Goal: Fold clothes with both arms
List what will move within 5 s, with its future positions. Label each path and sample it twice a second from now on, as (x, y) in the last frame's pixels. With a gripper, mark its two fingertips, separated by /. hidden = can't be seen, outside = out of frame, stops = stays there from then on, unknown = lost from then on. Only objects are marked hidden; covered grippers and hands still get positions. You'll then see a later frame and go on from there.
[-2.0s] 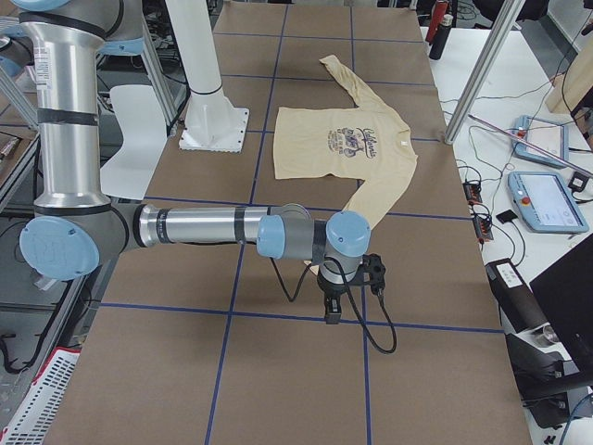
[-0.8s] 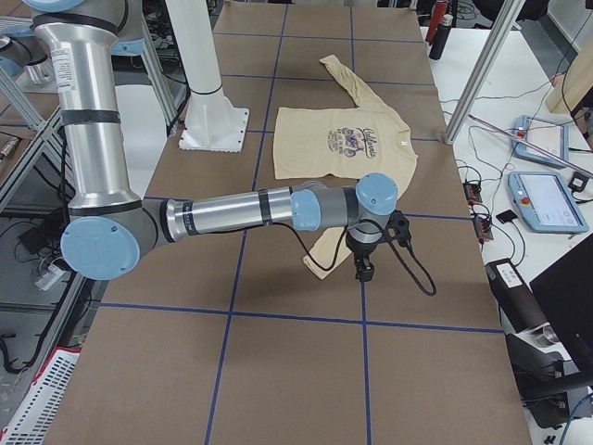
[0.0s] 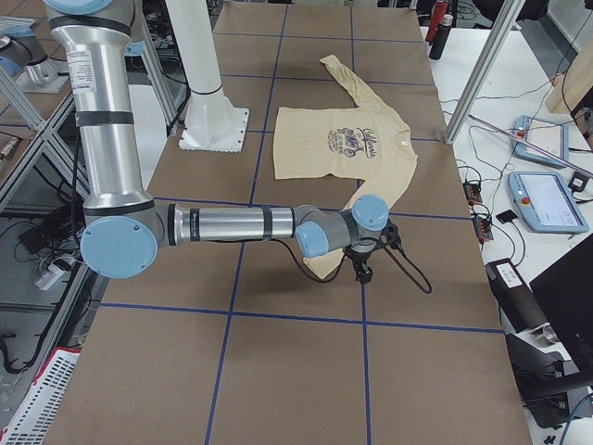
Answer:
robot's right gripper: (346, 252)/(358, 278) (337, 247)/(348, 271) (325, 256)/(334, 280) (318, 260)/(326, 283) (317, 265)/(323, 282) (317, 268)/(322, 281) (321, 273)/(321, 273) (327, 253)/(327, 253) (346, 200)/(346, 201) (374, 143)/(374, 143) (390, 98)/(390, 98)

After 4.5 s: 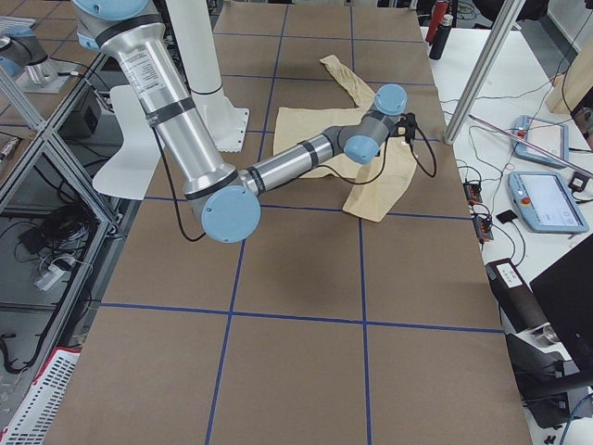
robot's left gripper: outside/(348, 3) outside/(348, 2) outside/(348, 3) outside/(348, 3) outside/(348, 4) outside/(348, 5) outside/(348, 5) (356, 2)/(352, 7) (355, 17)/(352, 23) (345, 41)/(347, 48) (334, 51)/(337, 59)
robot's right gripper: (373, 144)/(373, 145) (390, 99)/(390, 99) (388, 86)/(388, 86) (386, 93)/(386, 93) (379, 99)/(379, 100) (380, 93)/(380, 96) (380, 85)/(382, 99) (378, 88)/(380, 105) (374, 105)/(375, 121) (367, 125)/(371, 140) (358, 139)/(365, 155)

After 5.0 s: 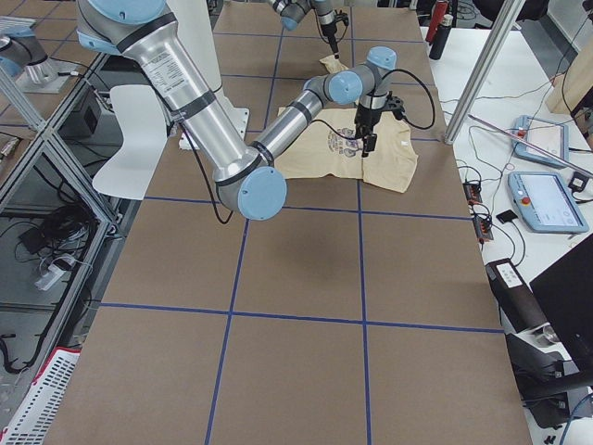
robot's left gripper: (334, 51)/(337, 59) (332, 52)/(335, 59) (332, 54)/(334, 60) (332, 55)/(334, 61) (332, 57)/(333, 60) (333, 59)/(333, 59) (333, 60)/(333, 60) (342, 59)/(342, 59) (361, 56)/(361, 56) (371, 61)/(371, 61) (374, 95)/(374, 95)
robot's right gripper: (358, 139)/(365, 156) (355, 143)/(361, 161) (352, 145)/(358, 163) (352, 145)/(358, 163) (352, 145)/(359, 163) (353, 146)/(359, 164) (355, 152)/(361, 170) (354, 162)/(362, 181) (348, 179)/(358, 199) (340, 193)/(349, 214) (339, 196)/(348, 217)

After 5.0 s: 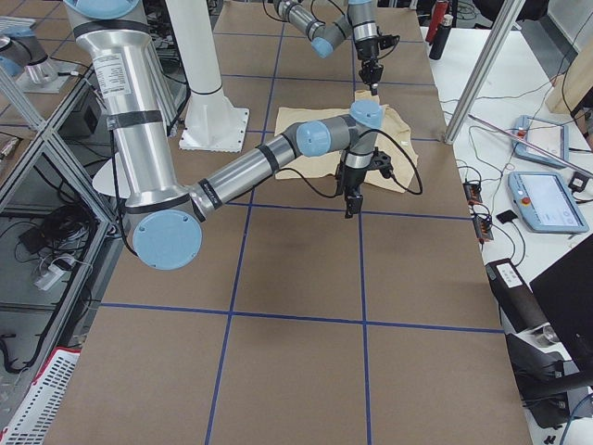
robot's left gripper: (374, 96)/(374, 96) (375, 119)/(376, 119) (361, 135)/(361, 135) (355, 139)/(358, 137) (350, 134)/(356, 130) (340, 111)/(346, 109) (328, 90)/(333, 90) (326, 86)/(330, 86) stops
robot's right gripper: (339, 196)/(348, 217) (340, 195)/(349, 216) (340, 196)/(349, 217) (339, 192)/(348, 214) (335, 182)/(342, 205) (329, 167)/(335, 189) (311, 158)/(314, 177) (291, 158)/(291, 175) (284, 164)/(284, 181) (281, 165)/(281, 181) (278, 167)/(278, 181)

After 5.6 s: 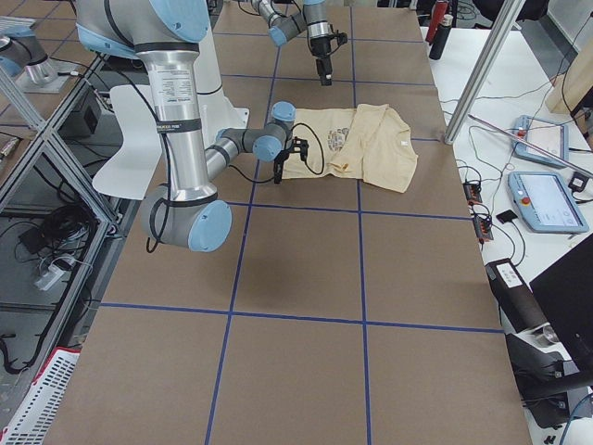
robot's left gripper: (325, 87)/(329, 87) (325, 87)/(329, 87) (325, 87)/(329, 87) (324, 87)/(329, 88) (317, 92)/(321, 94) (297, 103)/(301, 109) (290, 102)/(293, 111) (282, 105)/(285, 115) stops
robot's right gripper: (277, 170)/(277, 183) (276, 172)/(276, 181) (276, 173)/(275, 177) (275, 171)/(275, 171) (277, 167)/(277, 167) (280, 162)/(280, 162) (281, 159)/(281, 159) stops

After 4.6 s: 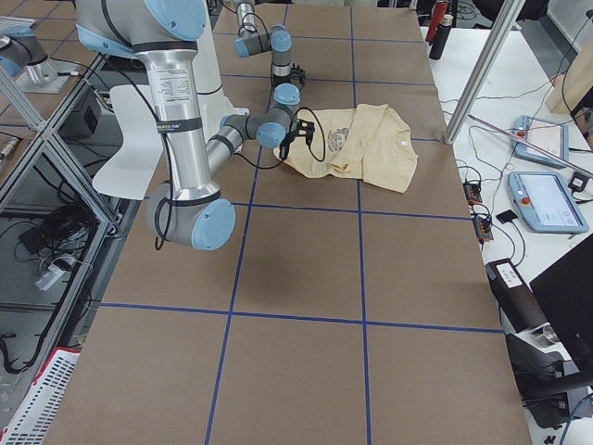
pale yellow long-sleeved shirt: (349, 146) (349, 146) (346, 144) (342, 143) (338, 142) (338, 142) (341, 143) (348, 144) (355, 145) stops
robot's left gripper: (282, 109)/(283, 115) (281, 110)/(281, 114) (280, 112)/(280, 112) (277, 102)/(277, 102) (266, 98)/(266, 98) (262, 97)/(262, 97) (285, 85)/(285, 85) (314, 69)/(314, 70) (335, 73)/(335, 73) (352, 77)/(352, 78) (365, 94)/(365, 94)
robot's right gripper: (284, 158)/(284, 158) (285, 158)/(285, 159) (286, 158)/(286, 159) (279, 157)/(279, 157) (262, 148)/(262, 148) (259, 145)/(259, 145) (287, 144)/(287, 144) (322, 137)/(322, 137) (345, 137)/(345, 138) (363, 139)/(363, 139) (374, 149)/(374, 150)

